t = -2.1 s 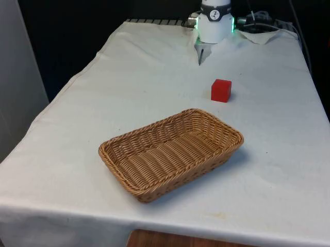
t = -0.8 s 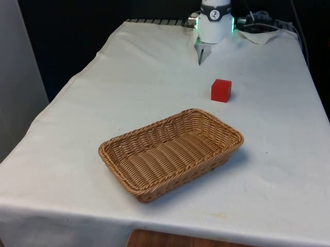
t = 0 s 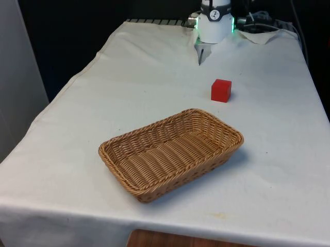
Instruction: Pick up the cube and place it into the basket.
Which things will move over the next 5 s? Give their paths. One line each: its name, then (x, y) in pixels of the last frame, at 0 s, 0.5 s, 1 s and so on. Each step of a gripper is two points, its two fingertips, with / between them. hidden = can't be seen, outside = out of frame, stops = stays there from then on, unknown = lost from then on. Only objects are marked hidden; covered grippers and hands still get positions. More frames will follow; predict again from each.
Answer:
black two-finger gripper: (211, 9)/(247, 11) (212, 21)/(249, 23) (212, 33)/(248, 35) (210, 45)/(245, 47) (208, 55)/(241, 57) (207, 65)/(240, 68) (206, 72)/(238, 76) (206, 79)/(237, 82) (205, 83)/(236, 87) (205, 88)/(235, 93) (209, 92)/(230, 95)

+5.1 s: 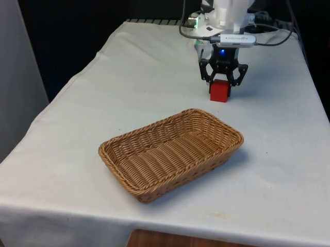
red cube: (220, 91) (219, 88) (219, 83) (220, 77) (220, 68) (221, 59) (222, 49) (220, 39) (217, 31) (214, 24) (211, 17)
black two-finger gripper: (210, 93)/(229, 96) (210, 90)/(229, 94) (209, 85)/(229, 89) (210, 79)/(230, 82) (210, 71)/(231, 74) (210, 61)/(232, 65) (210, 52)/(232, 55) (209, 41)/(232, 44) (205, 33)/(230, 36) (202, 26)/(227, 29) (199, 19)/(224, 22)

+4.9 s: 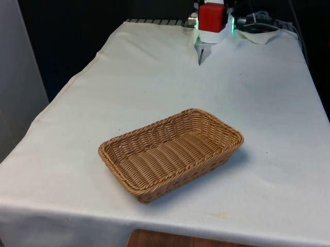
red cube: (212, 17) (208, 14) (205, 14) (201, 19) (199, 28) (194, 43) (187, 61) (179, 78) (175, 96) (175, 112) (177, 126)
black two-finger gripper: (200, 20)/(225, 23) (195, 15)/(221, 20) (192, 16)/(219, 21) (188, 21)/(216, 26) (185, 30)/(214, 36) (181, 45)/(209, 52) (175, 62)/(200, 70) (168, 79)/(192, 87) (164, 97)/(187, 106) (165, 113)/(187, 123) (167, 126)/(189, 136)

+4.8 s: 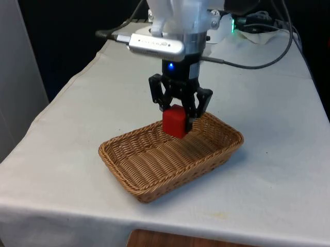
red cube: (176, 121) (179, 133) (181, 140) (181, 149) stops
black two-finger gripper: (166, 121)/(188, 131) (168, 132)/(190, 142) (170, 138)/(192, 149) (170, 143)/(195, 154) (165, 140)/(200, 153) (163, 126)/(199, 139) (161, 114)/(198, 126) (160, 105)/(197, 117) (160, 97)/(196, 108) (162, 87)/(197, 96) (164, 78)/(199, 85)

